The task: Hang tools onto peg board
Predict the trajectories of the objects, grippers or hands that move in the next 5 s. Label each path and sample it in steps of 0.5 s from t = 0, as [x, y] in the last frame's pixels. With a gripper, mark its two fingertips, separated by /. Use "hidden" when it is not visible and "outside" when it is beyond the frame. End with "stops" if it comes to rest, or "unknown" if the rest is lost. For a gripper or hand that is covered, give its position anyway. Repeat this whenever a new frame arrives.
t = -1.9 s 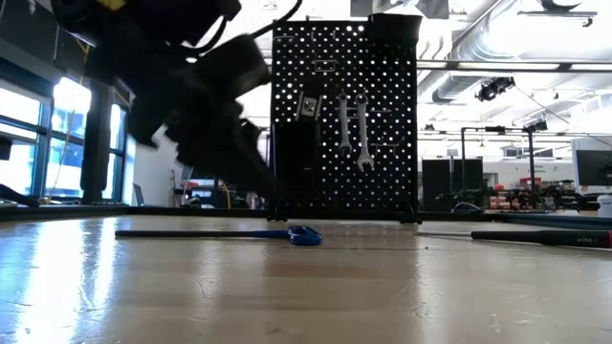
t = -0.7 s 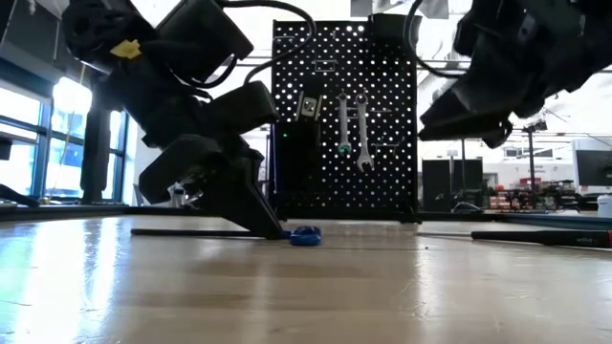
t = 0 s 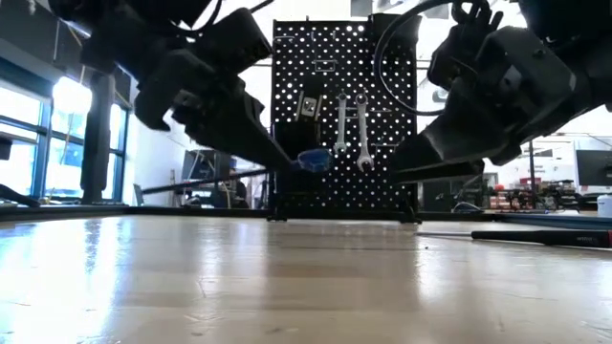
blue T-handle hex key: [251, 172] [245, 206] [241, 233] [242, 234] [243, 234] [235, 231] [239, 231] [240, 231] [243, 231] [239, 227] [237, 227]
black screwdriver with red cap: [534, 238] [534, 238] [534, 238] [534, 238] [534, 238] [534, 238] [524, 241] [483, 244] [438, 245] [399, 245] [400, 245]
robot's left gripper: [289, 167]/[289, 167] [287, 87]/[287, 88] [271, 108]/[271, 108] [266, 211]/[269, 219] [272, 252]/[273, 254] [278, 225]/[278, 225] [270, 223]/[270, 224] [273, 232]/[274, 234] [272, 249]/[272, 250] [276, 210]/[276, 210] [276, 207]/[276, 207]
robot's right gripper: [390, 168]/[388, 178] [387, 165]/[386, 174] [389, 171]/[389, 180] [382, 170]/[383, 178] [369, 177]/[374, 184] [354, 201]/[361, 214] [330, 210]/[338, 219] [327, 207]/[334, 214] [320, 222]/[330, 224] [321, 226]/[332, 231] [315, 222]/[331, 231]

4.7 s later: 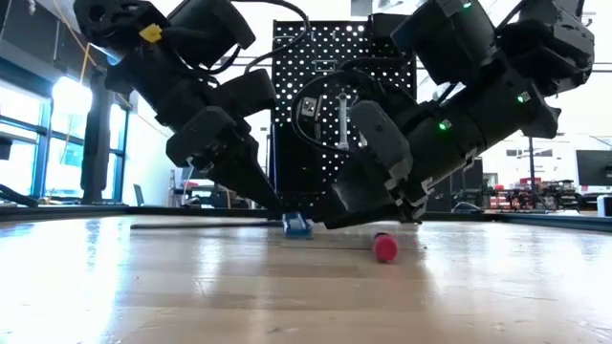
black screwdriver with red cap: [384, 246] [410, 245] [436, 245] [462, 245] [484, 245] [500, 244] [508, 244] [505, 244] [500, 244] stops
robot's left gripper: [278, 206]/[278, 206] [263, 219]/[262, 220] [264, 246]/[262, 249] [272, 240]/[272, 240] [278, 234]/[278, 234] [281, 224]/[281, 224] [275, 219]/[274, 221] [272, 239]/[270, 241] [271, 227]/[271, 227] [287, 199]/[287, 199] [255, 211]/[253, 212]
robot's right gripper: [313, 217]/[326, 224] [316, 219]/[332, 230] [312, 213]/[330, 228] [308, 213]/[327, 230] [313, 225]/[332, 245] [314, 233]/[334, 251] [315, 231]/[335, 249] [315, 230]/[335, 249] [316, 231]/[336, 250] [296, 202]/[314, 225] [303, 213]/[320, 233]

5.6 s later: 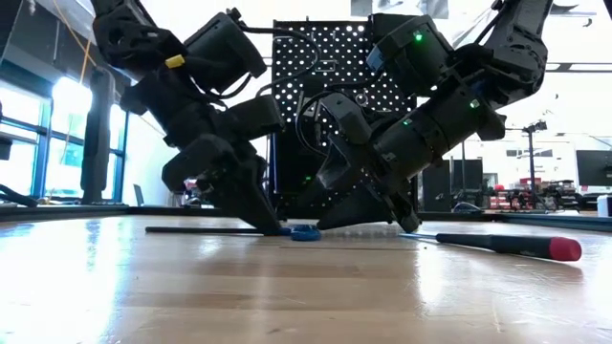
blue T-handle hex key: [246, 231] [247, 228] [256, 221] [263, 211] [262, 203] [265, 161] [267, 103] [274, 90] [285, 99] [287, 87] [288, 45]
robot's left gripper: [271, 244]/[271, 244] [277, 227]/[277, 227] [292, 208]/[292, 208] [287, 210]/[287, 210] [286, 181]/[283, 186] [262, 169]/[251, 166] [281, 137]/[273, 127] [286, 124]/[282, 118] [284, 122]/[281, 118] [286, 121]/[285, 121] [301, 98]/[301, 98]
robot's right gripper: [309, 222]/[327, 240] [310, 222]/[328, 241] [293, 203]/[310, 223] [298, 206]/[303, 211] [289, 196]/[290, 197] [294, 159]/[295, 161] [302, 94]/[302, 95] [315, 79]/[315, 81] [314, 78]/[314, 79] [314, 80]/[315, 82] [348, 11]/[352, 24]

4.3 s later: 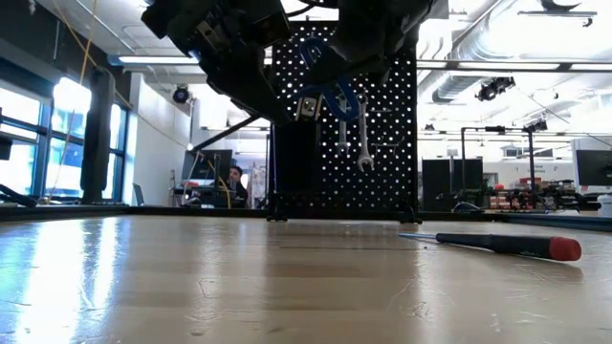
blue T-handle hex key: [287, 100] [288, 59] [289, 18] [289, 2] [290, 1] [290, 1] [290, 1] hidden hidden hidden [294, 2]
robot's left gripper: [285, 121]/[284, 121] [293, 118]/[293, 118] [315, 10]/[315, 10] outside outside outside outside outside [298, 14]/[304, 12] [292, 72]/[291, 65] [277, 97]/[274, 87]
robot's right gripper: [315, 79]/[315, 80] [334, 50]/[337, 60] outside outside outside outside outside outside outside outside outside

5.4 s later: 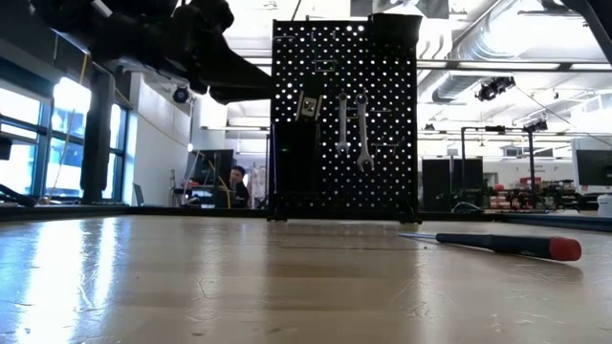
blue T-handle hex key: [299, 2] [300, 2] [299, 8] [291, 25] [287, 34] stops
black screwdriver with red cap: [499, 244] [499, 244] [499, 244] [499, 244] [499, 244] [499, 244] [499, 244] [499, 244] [488, 243] [469, 243] [445, 235]
robot's left gripper: [276, 94]/[272, 84] [276, 94]/[272, 84] [276, 94]/[272, 83] [276, 95]/[272, 84] [274, 99]/[270, 89] [271, 101]/[266, 89] [308, 122]/[299, 109] [368, 149]/[364, 140] [374, 135]/[372, 119] [374, 133]/[374, 114] [369, 147]/[366, 136]
robot's right gripper: outside outside outside [294, 1]/[295, 3] outside outside outside [510, 6]/[505, 15] [519, 181]/[522, 186] [516, 268]/[518, 262] [519, 254]/[519, 251]

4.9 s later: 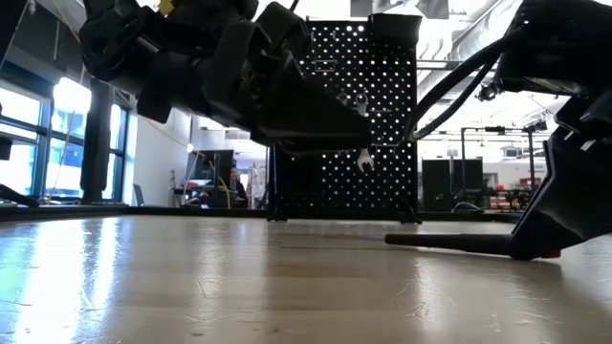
black screwdriver with red cap: [453, 243] [412, 204] [371, 165] [356, 144] [363, 145] [398, 73] [353, 23] hidden hidden hidden hidden
robot's left gripper: [372, 140]/[370, 127] [373, 165]/[367, 161] [380, 167]/[373, 167] [375, 171]/[372, 172] [375, 169]/[375, 170] [396, 102]/[396, 102] outside outside outside outside outside
robot's right gripper: [519, 263]/[519, 259] [475, 218]/[475, 216] [433, 164]/[432, 163] [420, 144]/[419, 144] [422, 133]/[422, 133] outside/[474, 3] outside outside outside outside outside

